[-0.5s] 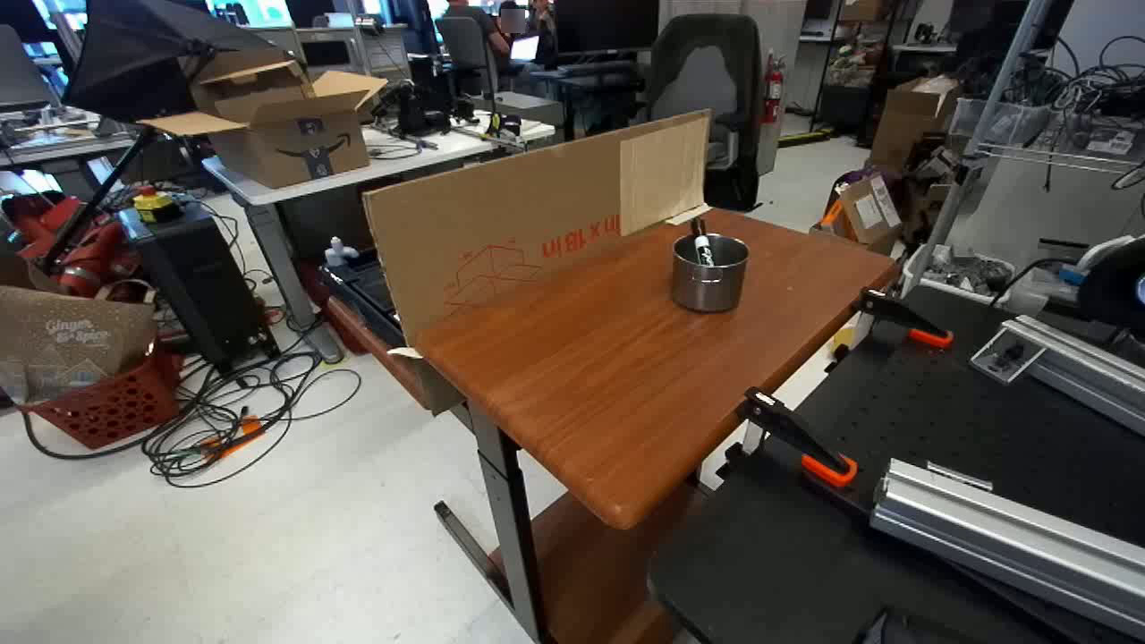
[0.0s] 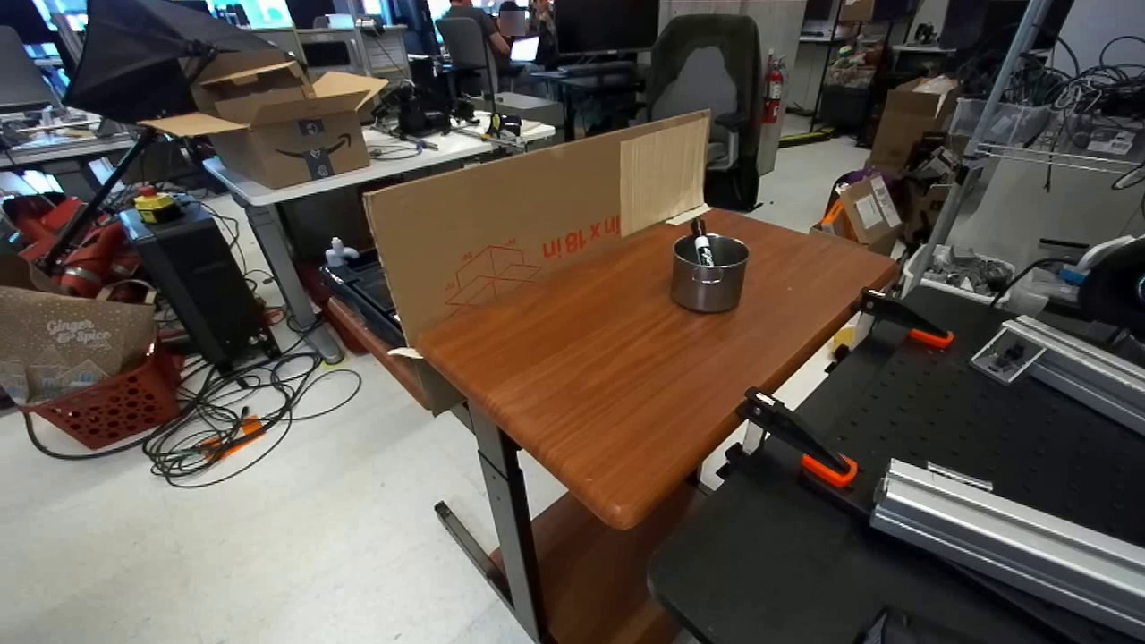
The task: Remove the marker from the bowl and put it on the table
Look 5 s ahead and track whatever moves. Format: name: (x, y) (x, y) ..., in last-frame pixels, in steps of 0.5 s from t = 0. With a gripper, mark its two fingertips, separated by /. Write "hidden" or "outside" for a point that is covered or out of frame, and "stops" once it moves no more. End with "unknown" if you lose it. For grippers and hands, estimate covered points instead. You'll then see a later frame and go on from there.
black and white marker: (705, 258) (705, 258) (705, 258) (705, 258) (705, 258) (705, 258) (705, 258) (705, 258) (700, 258) (696, 246) (707, 210)
gripper: (965, 40)/(906, 16) (985, 33)/(916, 18) (925, 73)/(853, 66) (861, 108)/(791, 104) (807, 156)/(741, 155) (751, 199)/(688, 198) (726, 213)/(664, 211) (719, 222)/(657, 220) (701, 233)/(670, 232) (687, 224)/(674, 224) (695, 184)/(682, 182)

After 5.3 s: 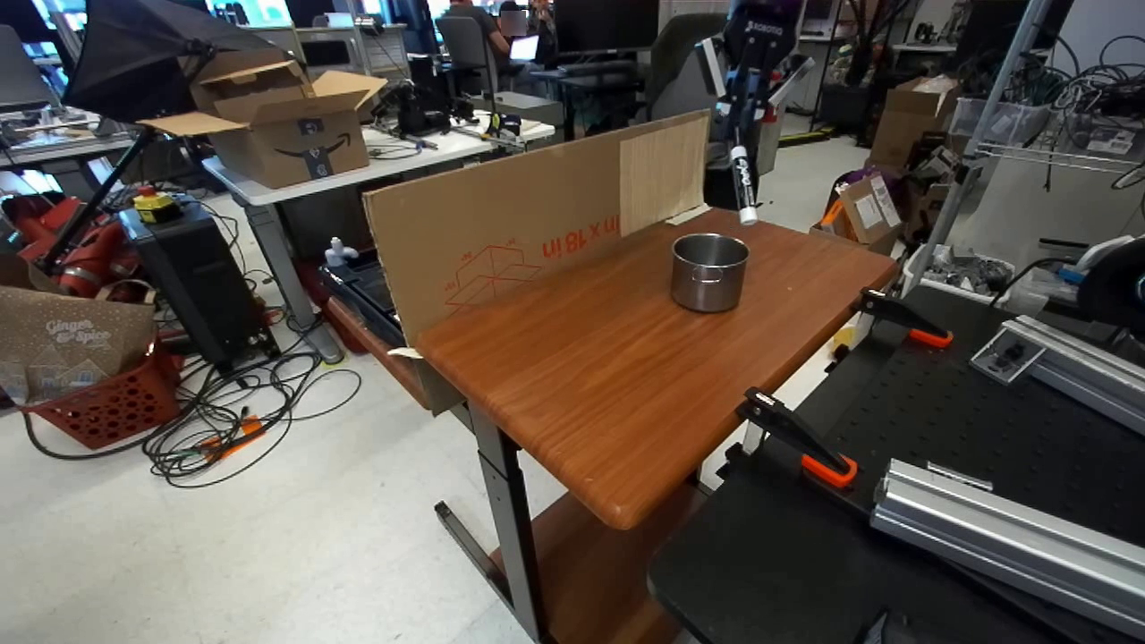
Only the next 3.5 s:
black and white marker: (742, 177) (797, 194) (832, 214) (807, 240) (769, 250) (756, 253) stops
gripper: (742, 142)/(728, 140) (826, 141)/(812, 139) (839, 184)/(826, 182) (810, 211)/(798, 210) (768, 232)/(757, 231) (754, 243)/(743, 242) (766, 242)/(730, 239) (769, 224)/(714, 219)

